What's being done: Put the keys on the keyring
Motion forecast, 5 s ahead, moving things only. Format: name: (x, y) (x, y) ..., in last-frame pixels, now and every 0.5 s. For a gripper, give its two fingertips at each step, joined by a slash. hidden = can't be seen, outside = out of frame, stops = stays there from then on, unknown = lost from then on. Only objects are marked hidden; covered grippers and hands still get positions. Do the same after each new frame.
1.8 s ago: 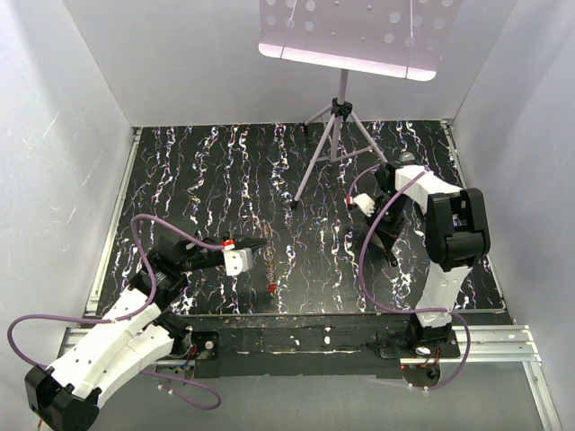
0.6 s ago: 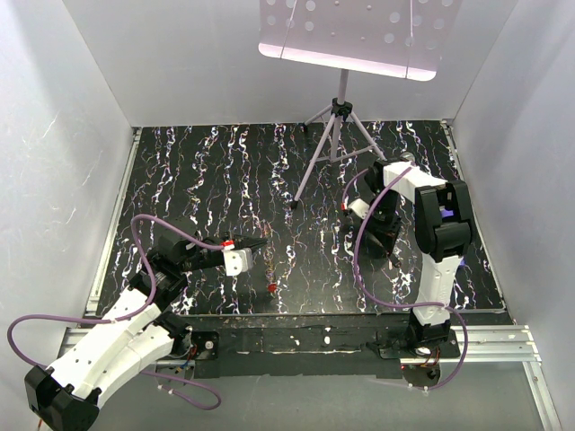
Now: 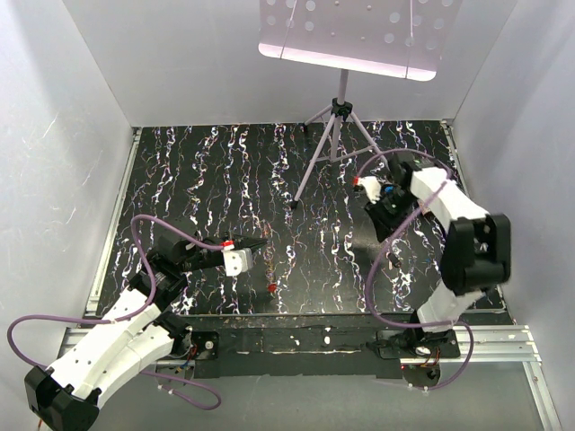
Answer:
large keyring with tagged keys: (269, 254) (269, 254) (269, 254) (269, 254) (269, 254) (269, 254) (269, 254) (269, 254) (269, 254) (272, 252) (281, 246)
black-headed key: (394, 260) (394, 260) (394, 260) (394, 260) (394, 260) (394, 260) (394, 260) (393, 257) (392, 253) (386, 228) (369, 215)
robot's left gripper: (267, 240)/(267, 242) (267, 240)/(267, 242) (267, 240)/(267, 242) (267, 240)/(267, 242) (267, 240)/(267, 242) (267, 240)/(267, 242) (267, 240)/(267, 242) (267, 240)/(267, 242) (267, 240)/(267, 242) (268, 240)/(268, 242) (279, 227)/(280, 229)
robot's right gripper: (379, 241)/(381, 238) (383, 246)/(389, 241) (386, 247)/(392, 242) (386, 249)/(391, 245) (387, 252)/(391, 248) (387, 253)/(390, 250) (388, 253)/(389, 252) (388, 253)/(388, 253) (387, 251)/(387, 251) (384, 233)/(384, 233) (373, 201)/(373, 201)

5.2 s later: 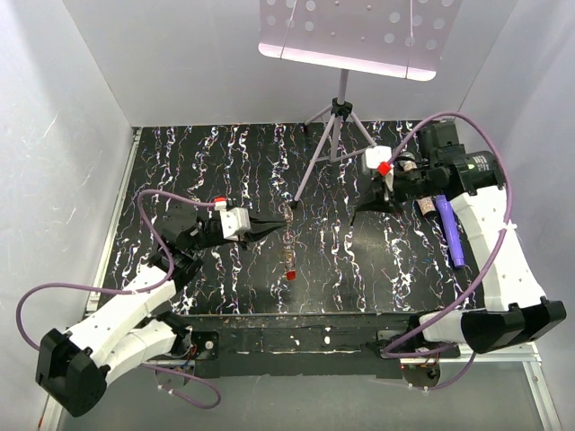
large keyring with tagged keys: (288, 240) (287, 243) (289, 249) (288, 252) (289, 252) (289, 252) (288, 250) stops
black-headed key: (353, 217) (324, 240) (309, 234) (302, 239) stops
robot's left gripper: (287, 221)/(287, 222) (287, 227)/(288, 228) (287, 234)/(287, 236) (286, 237)/(286, 239) (288, 238)/(288, 240) (288, 236)/(288, 238) stops
robot's right gripper: (354, 207)/(354, 207) (322, 232)/(322, 232) (311, 229)/(311, 229) (301, 237)/(301, 237) (299, 237)/(299, 237) stops

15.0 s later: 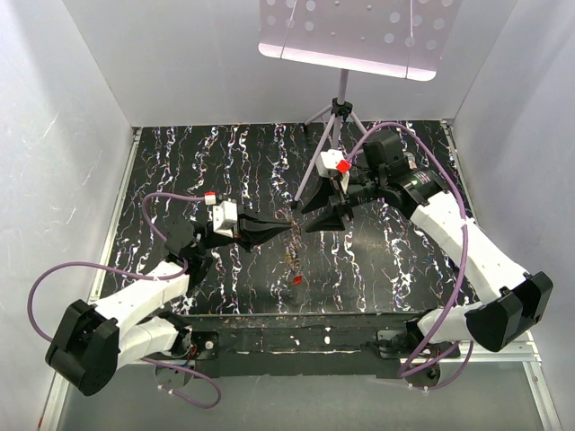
large keyring with tagged keys: (293, 243) (295, 242) (296, 243) (294, 242) (295, 243) (305, 248) (303, 249) (301, 250) (301, 251) (307, 255) (299, 258)
black-headed key: (299, 231) (300, 232) (304, 232) (303, 232) (303, 232) (314, 237) (315, 239) (316, 240) (317, 241) (311, 245) (306, 253)
robot's left gripper: (291, 223)/(291, 225) (292, 222)/(293, 224) (292, 222)/(292, 224) (292, 221)/(292, 223) (290, 221)/(290, 223) (284, 200)/(287, 227) (297, 225)/(298, 238) (307, 228)/(307, 237) (308, 233)/(307, 238) (307, 237)/(307, 238) (300, 240)/(300, 242)
robot's right gripper: (305, 229)/(300, 212) (298, 233)/(294, 219) (296, 228)/(294, 224) (294, 228)/(293, 225) (294, 226)/(294, 226) (306, 231)/(306, 231) (310, 238)/(310, 238) (309, 236)/(309, 236) (310, 236)/(310, 236) (311, 239)/(308, 232) (319, 225)/(312, 208)

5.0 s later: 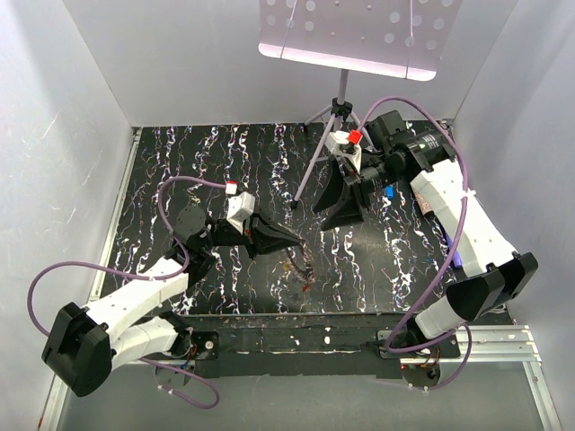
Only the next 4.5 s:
large keyring with tagged keys: (298, 259) (303, 244) (303, 239) (300, 231) (299, 230) (298, 229) (297, 227) (297, 223) stops
black-headed key: (305, 253) (305, 236) (305, 230) (304, 227) (303, 226) (303, 223) (301, 217) (298, 213) (295, 209) (296, 215)
robot's left gripper: (300, 239)/(300, 241) (301, 222)/(301, 223) (300, 212)/(300, 212) (299, 212)/(299, 212) (298, 211)/(299, 212) (298, 207)/(298, 208) (297, 204)/(297, 204) (296, 203)/(297, 204) (292, 193)/(292, 193) (293, 198)/(293, 198)
robot's right gripper: (320, 226)/(312, 210) (317, 219)/(311, 206) (313, 214)/(310, 200) (316, 208)/(314, 193) (321, 215)/(317, 200) (308, 212)/(306, 201) (304, 207)/(303, 202) (302, 203)/(302, 203) (299, 203)/(299, 203) (305, 202)/(305, 190)

